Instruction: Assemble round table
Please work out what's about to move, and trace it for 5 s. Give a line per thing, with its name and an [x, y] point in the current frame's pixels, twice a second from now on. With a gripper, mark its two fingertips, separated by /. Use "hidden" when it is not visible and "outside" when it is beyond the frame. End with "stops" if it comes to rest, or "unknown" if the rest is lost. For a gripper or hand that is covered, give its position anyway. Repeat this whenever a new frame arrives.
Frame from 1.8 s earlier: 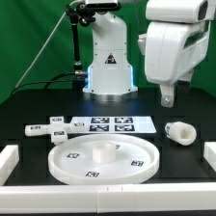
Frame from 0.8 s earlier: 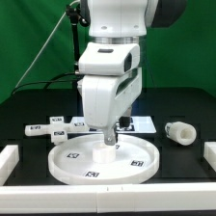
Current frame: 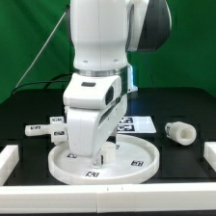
white round tabletop: [104, 160] [105, 158] [108, 159] [141, 162] [152, 166] [154, 167] stops
gripper: [98, 165]/[109, 147] [99, 162]/[107, 150] [101, 162]/[108, 151] [137, 166]/[141, 155] [148, 170]/[152, 159] [150, 173]/[155, 157] [141, 159]/[150, 143] [150, 131]/[164, 120] [148, 131]/[168, 121] [157, 130]/[188, 124] [163, 129]/[196, 124]

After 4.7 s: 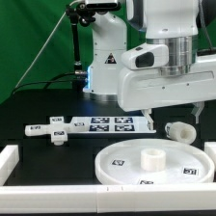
white cylindrical table leg: [180, 133] [180, 133] [180, 133] [180, 133] [180, 133] [180, 133] [180, 133] [182, 133] [183, 123] [183, 113] [179, 106]
gripper: [157, 129]/[190, 124] [172, 128]/[204, 123] [171, 126]/[202, 121] [169, 124]/[200, 119] [167, 124]/[197, 121] [166, 129]/[196, 128] [165, 135]/[195, 133] [172, 135]/[191, 134] [172, 125]/[191, 122] [172, 118]/[191, 114] [169, 102]/[190, 98]

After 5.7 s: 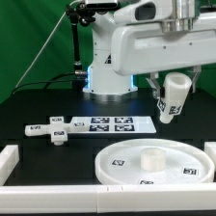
white cylindrical table leg: [174, 97] [171, 102] [167, 111] [163, 116] [160, 122] [159, 130] [155, 132] [151, 132] [149, 132] stops
gripper: [165, 100]/[187, 96] [160, 101]/[182, 98] [155, 110]/[178, 107] [146, 114]/[168, 112] [149, 117]/[171, 115] [149, 127]/[171, 125] [145, 129]/[167, 127] [138, 127]/[171, 125] [130, 121]/[166, 119] [132, 120]/[167, 117] [136, 124]/[171, 118]

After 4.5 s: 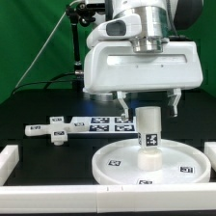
white round tabletop: [151, 167] [151, 167] [151, 167] [151, 167] [151, 166] [156, 166] stops
white cylindrical table leg: [149, 132] [148, 132] [148, 132] [148, 132] [147, 132] [153, 132] stops
gripper: [132, 120]/[167, 117] [136, 124]/[171, 118] [130, 126]/[165, 118] [131, 127]/[160, 120] [135, 126]/[157, 121] [141, 124]/[165, 122] [144, 123]/[166, 123] [146, 122]/[160, 125] [152, 121]/[159, 126] [144, 122]/[168, 125] [139, 124]/[173, 122]

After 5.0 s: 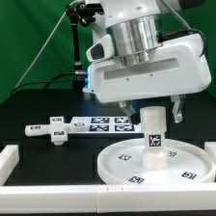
gripper: [139, 124]/[173, 122] [137, 126]/[176, 119] [140, 127]/[175, 118] [145, 128]/[169, 118] [150, 129]/[160, 119] [155, 131]/[151, 122] [153, 129]/[151, 123] [149, 129]/[155, 123] [147, 129]/[164, 124] [144, 129]/[166, 125] [141, 128]/[166, 127]

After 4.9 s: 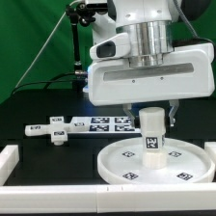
gripper: [141, 128]/[165, 126] [142, 127]/[164, 127] [142, 126]/[159, 128] [152, 125]/[157, 129] [150, 124]/[164, 129] [144, 126]/[172, 126] [143, 128]/[183, 124] [145, 129]/[183, 122] [151, 131]/[178, 122] [156, 132]/[171, 121] [162, 134]/[157, 123]

